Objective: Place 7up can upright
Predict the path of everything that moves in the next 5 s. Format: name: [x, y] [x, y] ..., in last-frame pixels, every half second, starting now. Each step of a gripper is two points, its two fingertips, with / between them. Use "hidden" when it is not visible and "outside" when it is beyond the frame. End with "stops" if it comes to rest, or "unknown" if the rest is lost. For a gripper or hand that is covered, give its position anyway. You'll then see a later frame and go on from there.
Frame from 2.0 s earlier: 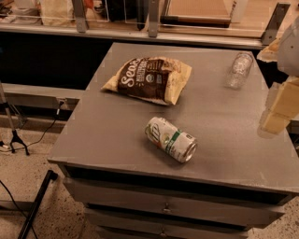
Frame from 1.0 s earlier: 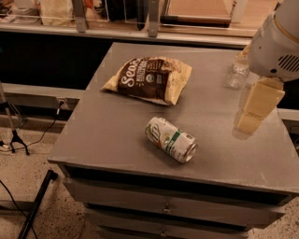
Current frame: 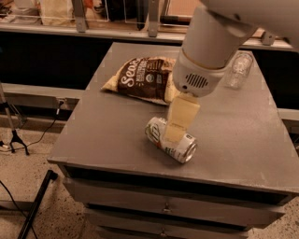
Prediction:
white and green 7up can: [171, 140] [171, 140] [171, 140] [171, 140] [171, 140] [171, 140] [170, 141] [172, 139] [184, 130] [200, 116] [208, 104]
robot gripper with yellow fingers: [169, 145]/[180, 80] [152, 150]/[173, 90] [144, 156]/[172, 97] [139, 162]/[172, 105] [141, 163]/[172, 112] [146, 158]/[170, 119] [154, 149]/[165, 128] [157, 147]/[168, 127] [167, 139]/[178, 118] [182, 124]/[192, 104] [190, 112]/[199, 92]

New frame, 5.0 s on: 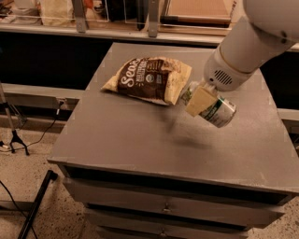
white and green 7up can: [208, 104] [217, 95] [221, 92] [222, 90] [223, 83] [228, 78] [234, 84] [238, 98] [247, 112] [256, 121] [253, 119]
robot gripper with yellow fingers: [190, 112]/[199, 92] [198, 101]/[207, 81] [202, 97]/[210, 77] [203, 93]/[211, 74] [205, 86]/[213, 67] [213, 80]/[221, 62] [221, 84]/[229, 66] [226, 96]/[235, 79] [237, 112]/[246, 94] [245, 122]/[255, 103] [243, 121]/[253, 102]

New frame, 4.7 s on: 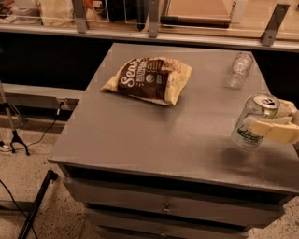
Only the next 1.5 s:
white and green 7up can: [255, 121] [252, 119] [250, 125] [249, 131]
robot gripper with yellow fingers: [245, 122]/[255, 103] [242, 120]/[251, 101] [248, 133]/[253, 95] [256, 147]/[256, 90]

